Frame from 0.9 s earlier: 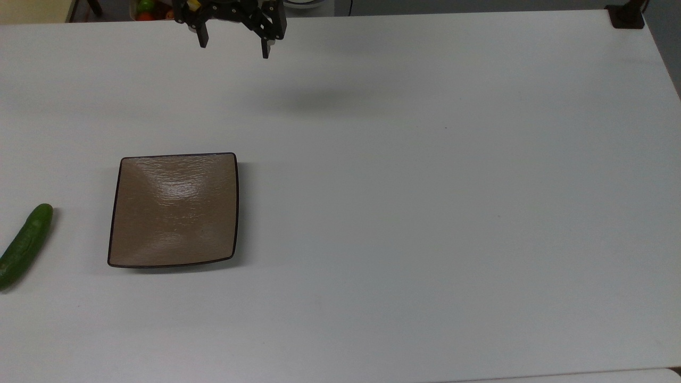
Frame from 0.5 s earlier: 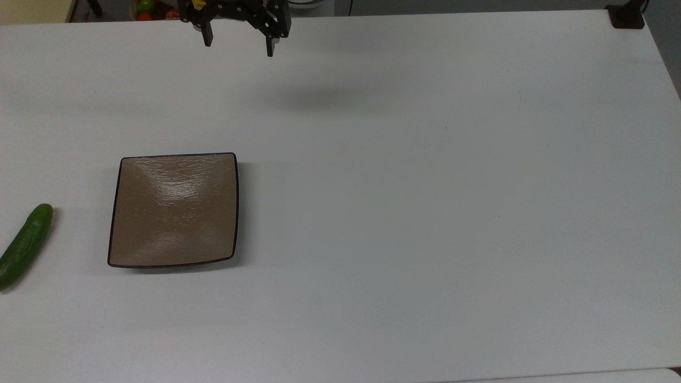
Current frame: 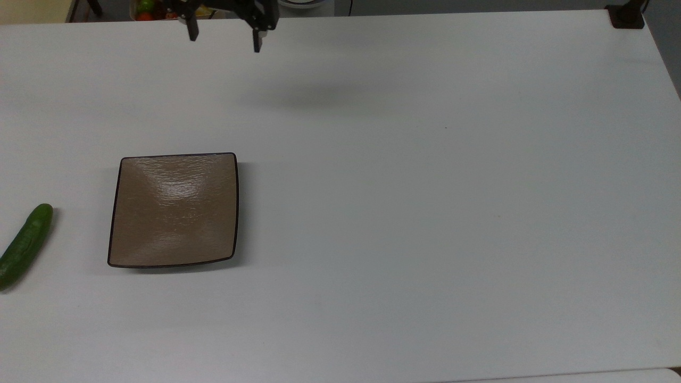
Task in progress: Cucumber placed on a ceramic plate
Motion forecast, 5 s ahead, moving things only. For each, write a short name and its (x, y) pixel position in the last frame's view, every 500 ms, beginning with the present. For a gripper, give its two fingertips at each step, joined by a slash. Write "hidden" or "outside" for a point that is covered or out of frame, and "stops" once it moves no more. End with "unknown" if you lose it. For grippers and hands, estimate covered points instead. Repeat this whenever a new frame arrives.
green cucumber: (23, 247) (23, 247) (23, 247) (23, 247) (23, 247) (19, 248) (4, 245) (9, 229) (75, 211) (152, 199) (180, 202)
gripper: (198, 37)/(255, 47) (67, 66)/(119, 87) (21, 132)/(68, 157) (5, 188)/(49, 212) (4, 212)/(46, 235) (19, 231)/(42, 243) (11, 232)/(30, 242) outside/(18, 222) (74, 187)/(96, 195) (147, 175)/(170, 180) (145, 171)/(183, 179)

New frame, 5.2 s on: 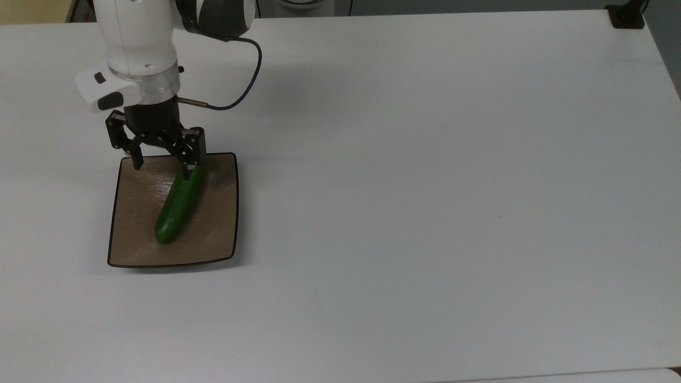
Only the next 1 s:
gripper: (141, 167)/(185, 177) (159, 101)/(211, 112) (198, 40)/(252, 47)

